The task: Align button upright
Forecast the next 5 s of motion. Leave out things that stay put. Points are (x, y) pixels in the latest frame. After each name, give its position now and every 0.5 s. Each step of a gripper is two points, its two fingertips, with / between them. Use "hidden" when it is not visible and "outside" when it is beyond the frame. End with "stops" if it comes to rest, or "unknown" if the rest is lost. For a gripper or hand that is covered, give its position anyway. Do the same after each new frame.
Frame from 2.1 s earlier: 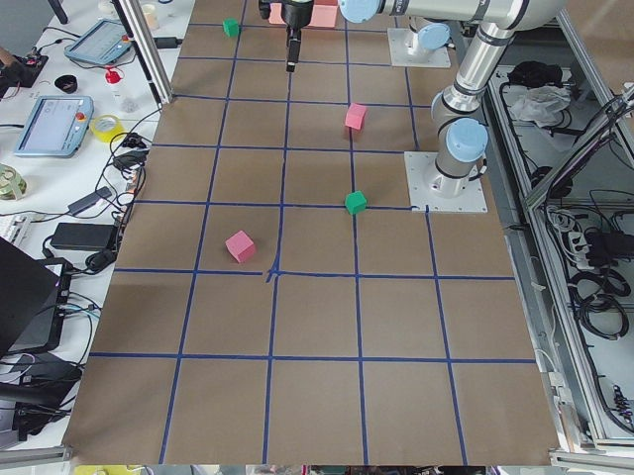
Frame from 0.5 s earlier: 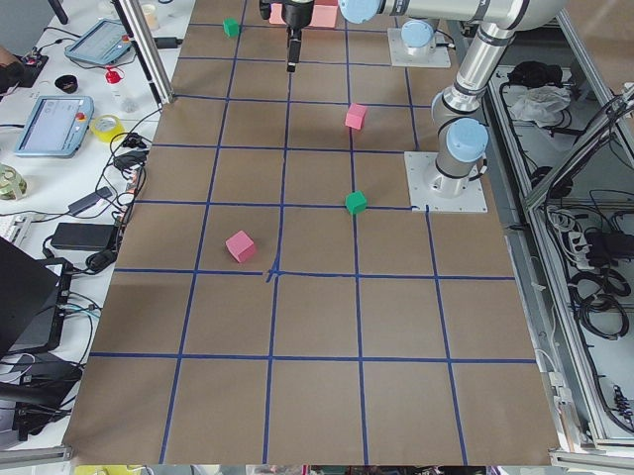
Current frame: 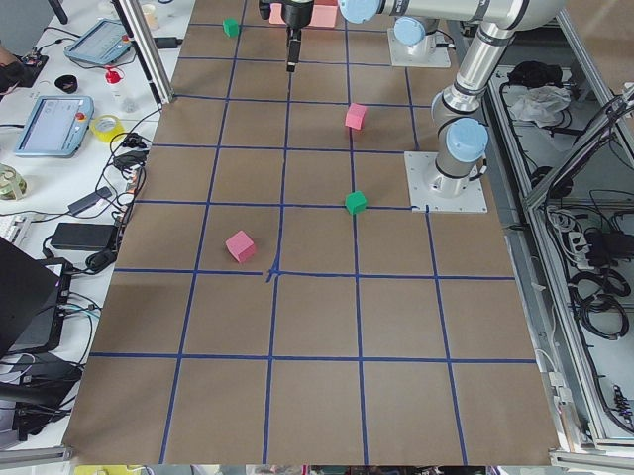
robot's right gripper: outside outside outside outside (296, 3)/outside (299, 6)/outside (302, 10)/(303, 0) (302, 11)/(303, 1) (304, 11)/(304, 4) (303, 5)/(304, 0) outside

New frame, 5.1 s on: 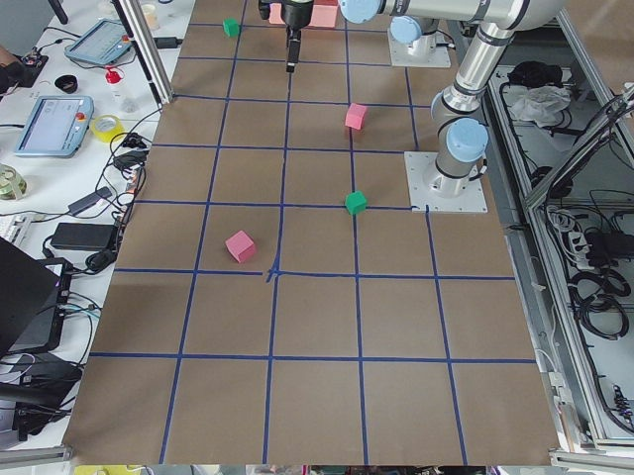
yellow push button with black body: hidden hidden (275, 28) (279, 49) (285, 76) (290, 87) (295, 98) stops
robot's right gripper: outside outside (272, 5)/outside (274, 53)/(276, 47) (286, 89)/(286, 83) (291, 100)/(291, 94) (293, 102)/(294, 96) (296, 103)/(296, 96) (294, 102)/(296, 90) (289, 71)/(289, 57) (295, 13)/(297, 1)

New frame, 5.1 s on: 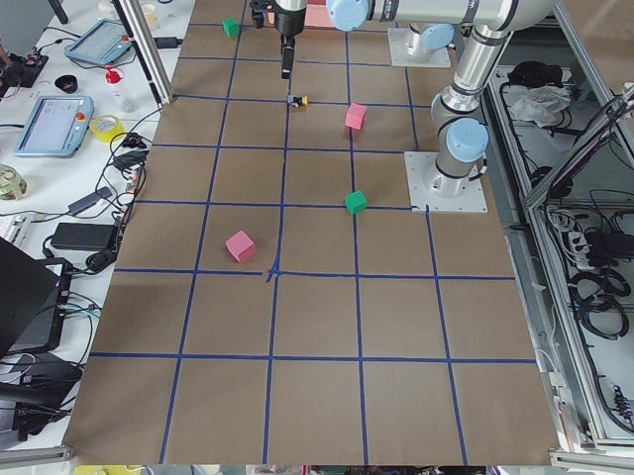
yellow push button with black body: (297, 100) (297, 100) (297, 100) (297, 100) (297, 100) (297, 100) (297, 100) (296, 98) (295, 97) (292, 94) (287, 90)
robot's left gripper: (285, 79)/(284, 59) (284, 88)/(284, 68) (297, 88)/(297, 70) (308, 94)/(309, 77) (311, 98)/(312, 82) (306, 102)/(307, 88) (302, 107)/(303, 93) (303, 109)/(304, 96) (302, 106)/(302, 99) (294, 98)/(294, 90) (283, 98)/(283, 91)
robot's right gripper: (298, 8)/outside outside outside stops

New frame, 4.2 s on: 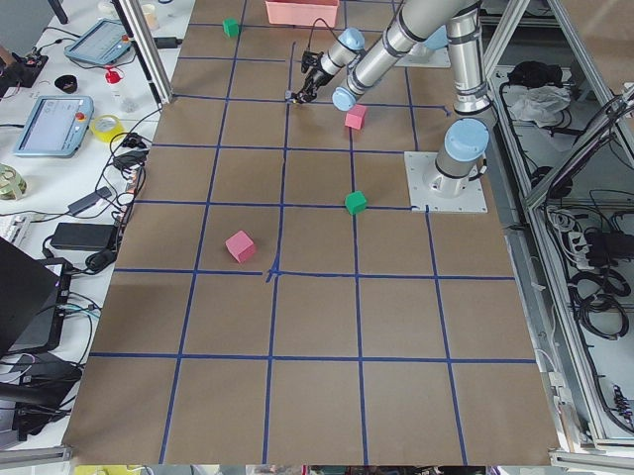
yellow push button with black body: (294, 96) (290, 92) (285, 88) (281, 85) hidden hidden hidden hidden (286, 94) stops
robot's left gripper: (300, 103)/(301, 96) (287, 98)/(287, 90) (284, 95)/(282, 87) (294, 82)/(287, 75) (293, 80)/(284, 76) (292, 87)/(283, 84) (293, 87)/(284, 84) (295, 82)/(274, 73) (288, 65)/(268, 50) (294, 61)/(285, 39) (290, 67)/(291, 48)

